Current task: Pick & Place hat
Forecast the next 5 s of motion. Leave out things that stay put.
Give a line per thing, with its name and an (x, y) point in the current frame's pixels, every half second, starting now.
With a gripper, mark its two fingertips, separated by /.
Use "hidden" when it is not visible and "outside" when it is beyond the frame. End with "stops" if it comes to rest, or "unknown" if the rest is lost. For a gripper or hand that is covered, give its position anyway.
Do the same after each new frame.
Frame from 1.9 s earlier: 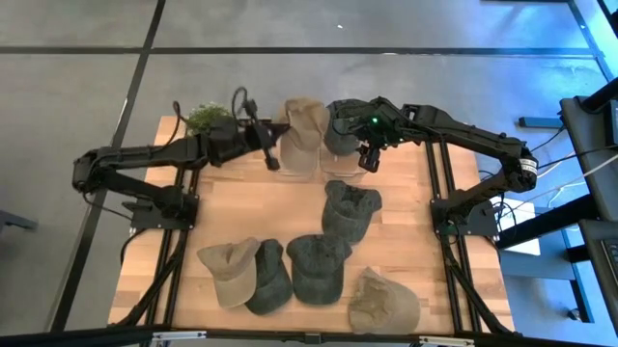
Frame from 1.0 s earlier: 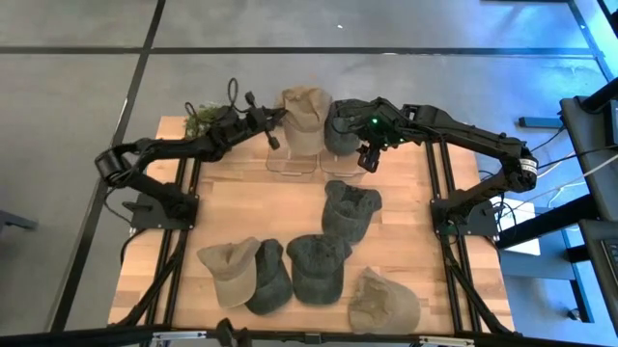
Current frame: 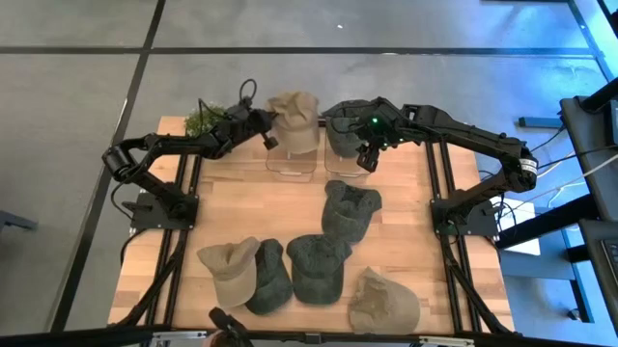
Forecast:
robot's left gripper: (277, 113)/(278, 113) (273, 109)/(273, 110) (271, 112)/(272, 113) (270, 116)/(271, 117) (273, 118)/(275, 123) (272, 117)/(276, 128) (270, 117)/(277, 127) (262, 91)/(271, 97) (262, 96)/(271, 102) (264, 102)/(272, 108) (267, 106)/(274, 112)

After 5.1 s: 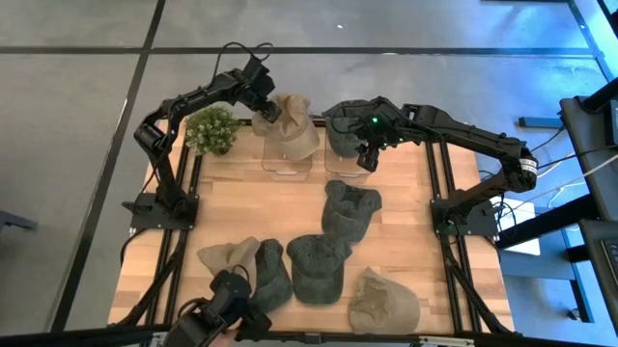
tan baseball cap: (288, 125) (288, 124) (293, 121) (297, 104) (289, 110) (288, 113) (288, 112) (288, 112) (289, 113) stops
robot's left gripper: (268, 107)/(275, 112) (272, 106)/(272, 106) (282, 96)/(282, 96) (294, 85)/(294, 85) (286, 89)/(286, 89) (286, 93)/(286, 93) (282, 93)/(282, 93) (282, 87)/(282, 87) (280, 84)/(282, 89) (279, 76)/(283, 81) (288, 134)/(288, 141)

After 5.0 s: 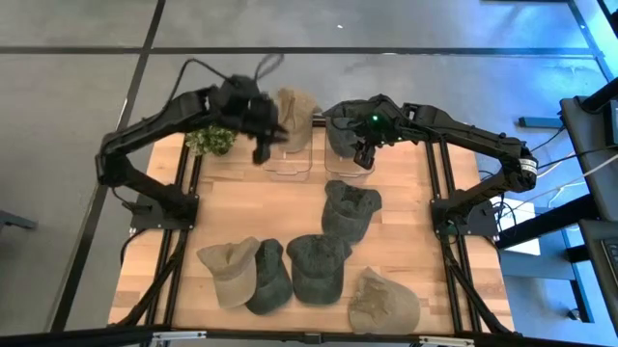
tan baseball cap: (232, 270) (232, 270) (232, 270) (232, 270) (232, 270) (232, 270) (233, 270) (229, 260) (233, 236) (265, 174) (285, 142)
robot's left gripper: (288, 134)/(288, 141) (270, 174)/(271, 180) (258, 204)/(259, 210) (241, 229)/(242, 234) (214, 259)/(217, 264) (227, 253)/(231, 261) (231, 258)/(237, 271) (231, 268)/(231, 269) (236, 239)/(236, 239) (266, 166)/(266, 166) (288, 132)/(288, 132)
robot's right gripper: (351, 146)/(356, 135) (350, 145)/(354, 134) (352, 147)/(357, 136) (344, 158)/(346, 147) (333, 167)/(333, 155) (325, 171)/(324, 159) (316, 170)/(316, 159) (314, 169)/(315, 158) (315, 169)/(315, 158) (340, 153)/(343, 141) (366, 143)/(370, 131)

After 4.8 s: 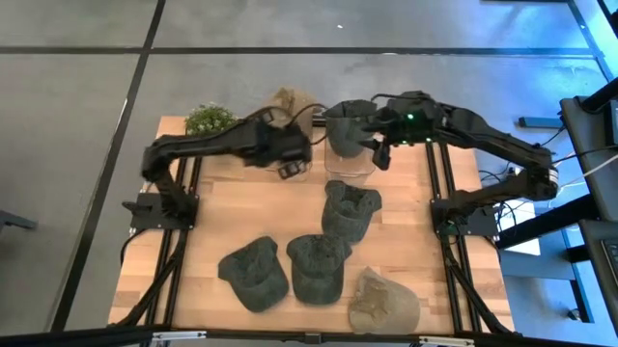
robot's left gripper: (283, 139)/(283, 139) (289, 131)/(289, 131) (292, 132)/(293, 133) (294, 132)/(294, 133) (292, 122)/(293, 129) (294, 124)/(295, 131) (310, 125)/(313, 133) (304, 141)/(307, 149) (305, 149)/(308, 157) stops
robot's right gripper: (359, 143)/(363, 130) (366, 143)/(370, 131) (366, 143)/(370, 131) (368, 145)/(372, 134) (369, 146)/(373, 134) (368, 146)/(373, 134) (380, 189)/(382, 180) (379, 199)/(385, 194) (379, 196)/(386, 192) (376, 200)/(380, 197) (371, 198)/(373, 196)

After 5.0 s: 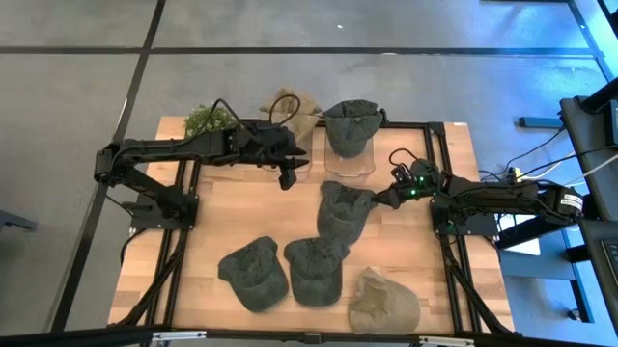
dark gray baseball cap: (344, 212) (340, 214) (334, 217) (325, 214) (343, 194) (343, 173) (344, 153) (345, 132) (344, 125) (347, 128) (349, 130)
robot's left gripper: (307, 154)/(309, 161) (307, 153)/(309, 160) (311, 148)/(313, 156) (309, 151)/(311, 159) (300, 152)/(302, 161) (297, 148)/(299, 156) stops
robot's right gripper: (371, 198)/(373, 196) (369, 201)/(370, 198) (363, 206)/(363, 203) (351, 200)/(351, 200) (352, 176)/(352, 175) (364, 126)/(364, 126) (353, 118)/(353, 118) (343, 104)/(343, 104) (356, 113)/(356, 113) (368, 123)/(368, 122) (373, 119)/(374, 115)

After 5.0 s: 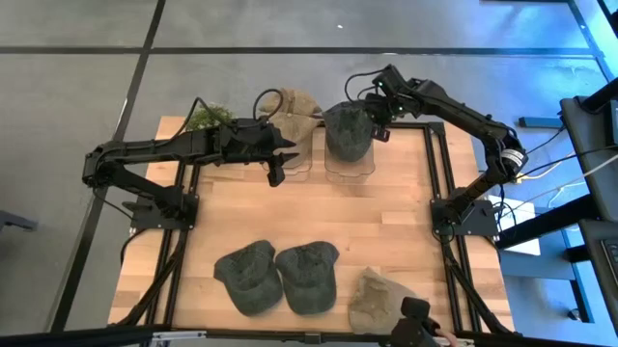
dark gray baseball cap: (250, 277) (250, 277) (250, 277) (250, 277) (250, 277) (250, 277) (250, 277) (252, 276) (255, 276) (260, 269) (278, 239)
robot's left gripper: (296, 145)/(299, 154) (294, 148)/(296, 156) (269, 171)/(271, 179) (246, 230)/(250, 236) (229, 250)/(235, 255) (219, 265)/(226, 268) (225, 263)/(224, 271) (228, 264)/(225, 272) (234, 269)/(233, 275) (237, 265)/(237, 265) (260, 215)/(260, 215)
robot's right gripper: (373, 119)/(374, 115) (372, 110)/(377, 100) (369, 106)/(375, 95) (364, 113)/(369, 103) (362, 116)/(367, 106) (359, 120)/(363, 109) (359, 120)/(363, 109) (359, 120)/(363, 109) (359, 119)/(362, 109) (358, 120)/(362, 110) (347, 140)/(347, 132)

